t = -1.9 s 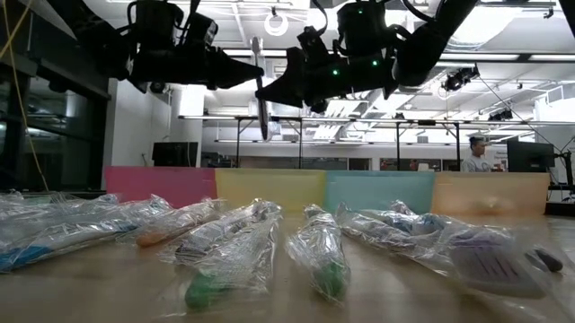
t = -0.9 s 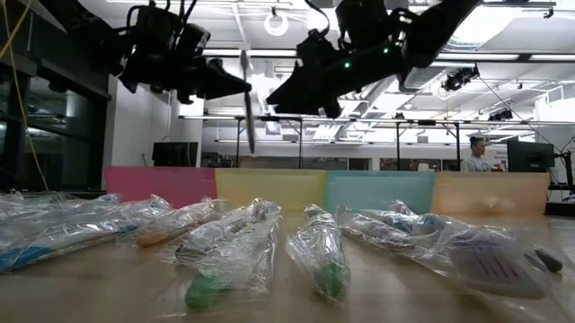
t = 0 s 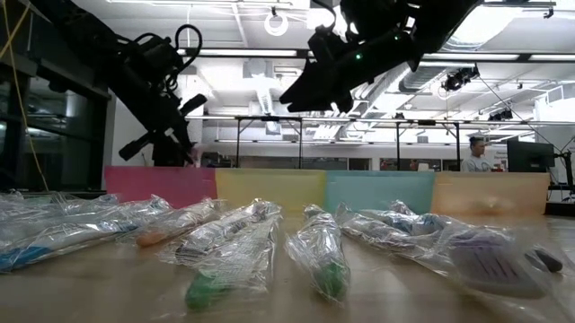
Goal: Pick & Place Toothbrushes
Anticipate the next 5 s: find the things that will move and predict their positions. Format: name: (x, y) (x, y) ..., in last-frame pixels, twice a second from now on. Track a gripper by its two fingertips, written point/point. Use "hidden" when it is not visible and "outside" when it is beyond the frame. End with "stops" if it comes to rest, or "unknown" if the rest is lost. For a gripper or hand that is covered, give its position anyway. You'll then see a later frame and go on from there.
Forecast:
wrapped toothbrush with dark purple tip: (481, 236) (481, 236) (481, 236) (481, 236) (481, 236) (481, 236) (481, 236) (479, 236) (464, 212) (443, 175) (379, 141)
robot's left gripper: (194, 160)/(193, 161) (192, 160)/(184, 166) (195, 156)/(178, 169) (193, 144)/(185, 153) (197, 140)/(197, 140) (197, 139)/(196, 139) (196, 140)/(195, 140) (196, 140)/(195, 140) (196, 140)/(195, 140) (196, 140)/(195, 140) (210, 122)/(209, 122)
robot's right gripper: (282, 100)/(289, 108) (282, 100)/(289, 108) (283, 102)/(290, 110) (314, 111)/(323, 123) (374, 136)/(393, 151) (384, 144)/(408, 158) (391, 189)/(417, 199) (397, 209)/(419, 215) (422, 216)/(423, 217) (397, 169)/(398, 169) (318, 102)/(318, 102)

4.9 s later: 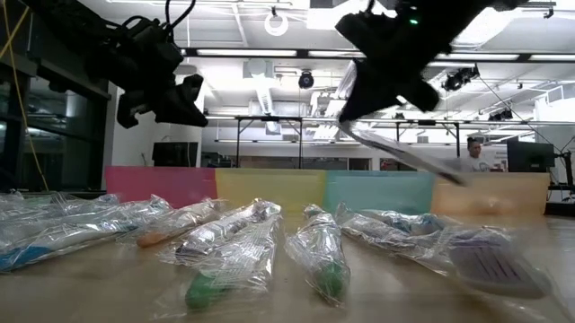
wrapped toothbrush with dark purple tip: (401, 153) (320, 108) (281, 73) (270, 65) (269, 65) (270, 67) (266, 77) (230, 119) (193, 160) hidden hidden
robot's left gripper: (206, 123)/(205, 123) (243, 100)/(231, 104) (266, 70)/(259, 69) (267, 60)/(261, 53) (275, 48)/(268, 38) (276, 52)/(274, 50) (273, 64)/(272, 64) (232, 106)/(231, 107) (191, 161)/(189, 162) (194, 169)/(183, 176) (195, 168)/(181, 178)
robot's right gripper: (339, 120)/(339, 120) (288, 62)/(288, 62) (272, 14)/(272, 14) (266, 10)/(266, 10) (265, 9)/(265, 9) (265, 15)/(265, 15) (264, 8)/(267, 13) (273, 16)/(284, 30) (275, 29)/(286, 42) (276, 38)/(288, 52) (284, 63)/(298, 82)

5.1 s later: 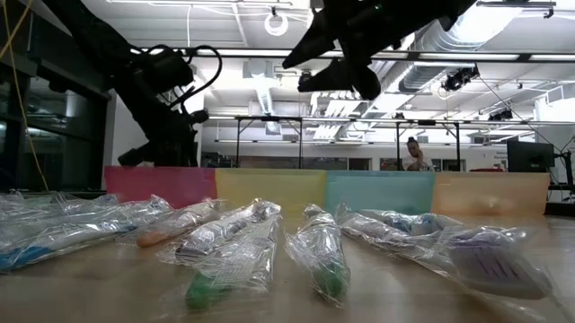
wrapped blue and white toothbrush: (406, 223) (406, 223) (406, 223) (406, 223) (406, 223) (406, 223) (406, 223) (408, 209) (412, 151) (393, 130) (383, 142)
robot's left gripper: (195, 167)/(181, 177) (201, 141)/(189, 152) (204, 117)/(193, 129) stops
robot's right gripper: (285, 66)/(299, 88) (287, 63)/(303, 88) (311, 79)/(328, 95) (354, 156)/(370, 163) (372, 184)/(389, 189) (376, 214)/(394, 217) (385, 215)/(388, 215) (383, 205)/(383, 205) (368, 133)/(368, 133) (363, 119)/(363, 119) (355, 126)/(355, 126)

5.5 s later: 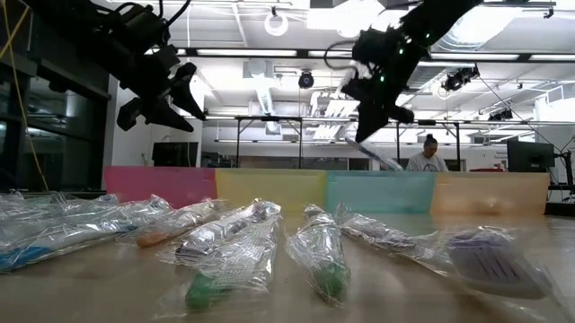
wrapped blue and white toothbrush: (374, 154) (370, 173) hidden hidden hidden hidden hidden hidden hidden hidden hidden
robot's right gripper: (359, 142)/(359, 142) (362, 166)/(363, 166) (359, 165)/(367, 168) (357, 127)/(370, 134) (367, 102)/(381, 112) (359, 67)/(376, 86) (349, 76)/(377, 106) (351, 112)/(385, 136) (384, 174)/(412, 181) (355, 199)/(379, 204) (347, 197)/(383, 204)

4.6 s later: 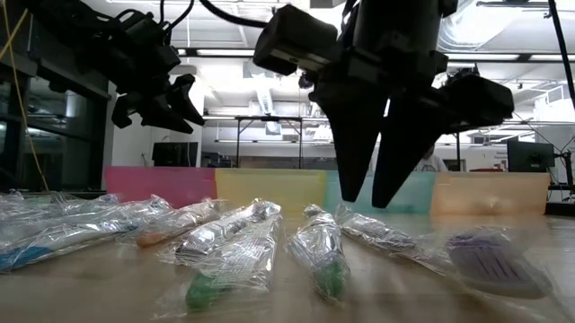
wrapped toothbrush with purple bristles: (451, 252) (451, 252) (451, 252) (469, 244) (489, 217) (470, 145) (398, 132) (342, 100) (336, 93) (331, 85) (325, 85)
robot's left gripper: (202, 123)/(191, 131) (202, 124)/(191, 131) (202, 124)/(191, 131) (202, 123)/(191, 131) (203, 123)/(192, 130) (237, 122)/(231, 126) (276, 88)/(272, 93) (305, 100)/(303, 102) (325, 100)/(323, 101) (328, 99)/(326, 98) (331, 90)/(330, 89)
robot's right gripper: (352, 198)/(376, 203) (346, 202)/(390, 210) (369, 212)/(409, 217) (383, 236)/(420, 237) (461, 210)/(464, 209) (434, 131)/(436, 130) (379, 117)/(380, 117) (337, 87)/(338, 88) (334, 84)/(335, 84) (329, 72)/(329, 72) (319, 74)/(319, 75)

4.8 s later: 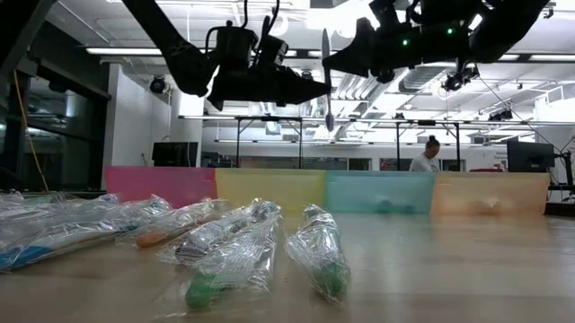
wrapped toothbrush with purple bristles: (327, 80) (322, 91) (311, 96) (260, 124) (207, 161) hidden hidden hidden hidden hidden hidden
robot's left gripper: (331, 90)/(330, 88) (330, 92)/(329, 92) (324, 100)/(324, 100) (264, 122)/(263, 122) (209, 165)/(208, 165) (189, 178)/(188, 179) (206, 173)/(192, 178) (202, 173)/(194, 177) (201, 170)/(201, 170) (175, 158)/(175, 158) (103, 153)/(103, 153)
robot's right gripper: (323, 65)/(324, 65) (319, 75)/(319, 75) (326, 60)/(334, 69) (355, 40)/(361, 55) (357, 55)/(364, 67) (358, 59)/(365, 70) (359, 62)/(366, 74) (363, 55)/(367, 76) (371, 75)/(379, 93) (392, 88)/(397, 102) (404, 88)/(406, 105)

